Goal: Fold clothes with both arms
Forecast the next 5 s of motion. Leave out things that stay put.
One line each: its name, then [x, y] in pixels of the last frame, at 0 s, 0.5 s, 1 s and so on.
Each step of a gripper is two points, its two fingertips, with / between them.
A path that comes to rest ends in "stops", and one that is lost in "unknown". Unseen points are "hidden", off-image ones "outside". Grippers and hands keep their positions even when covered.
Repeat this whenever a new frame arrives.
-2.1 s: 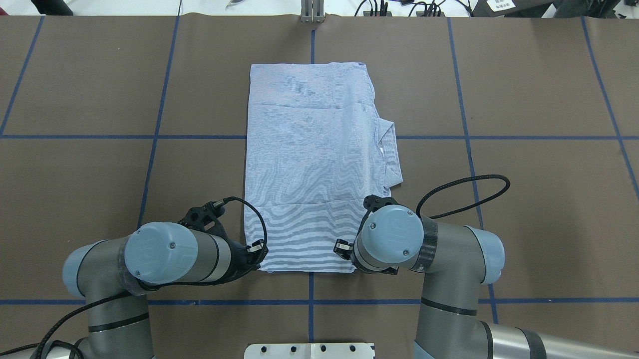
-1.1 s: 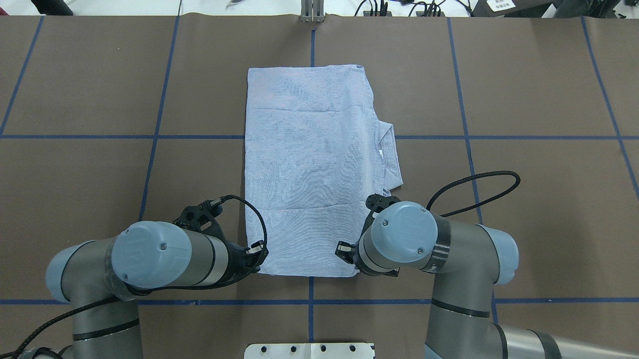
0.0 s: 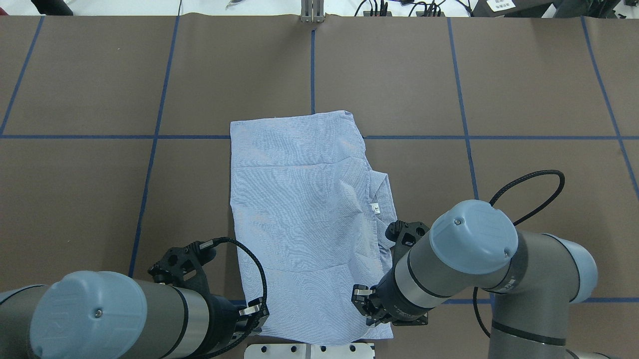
light blue striped shirt: [308, 226] [307, 221] [308, 198] [308, 184] [305, 174] [305, 166] [305, 161] stops
robot's left gripper: [257, 326]/[257, 325] [252, 315]/[252, 314] [245, 241]/[245, 241] [237, 173]/[237, 172] [229, 145]/[230, 145] [230, 125]/[231, 124] [237, 112]/[238, 112] [236, 109]/[236, 109] [218, 107]/[243, 97] [183, 95]/[217, 83] [101, 67]/[139, 67]
robot's right gripper: [370, 320]/[371, 320] [375, 288]/[375, 289] [358, 220]/[358, 220] [354, 160]/[355, 160] [345, 132]/[346, 132] [352, 110]/[352, 111] [344, 104]/[345, 104] [338, 103]/[340, 104] [324, 96]/[347, 104] [319, 95]/[354, 104] [375, 66]/[412, 67]

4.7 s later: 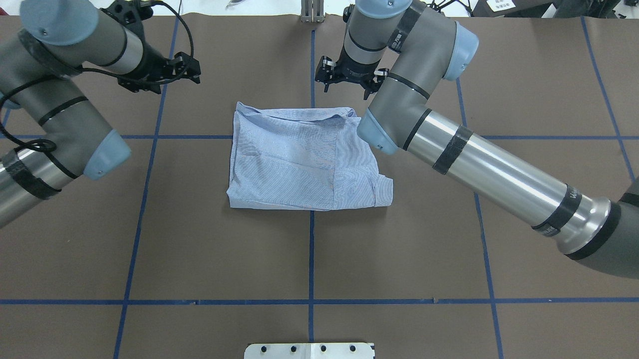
robot's left gripper: [159, 89]/[195, 80] [62, 56]/[101, 58] outside outside outside outside outside stops
robot's right gripper: [330, 89]/[366, 96] [408, 56]/[447, 53] [520, 54]/[559, 50] [619, 71]/outside outside outside outside outside stops

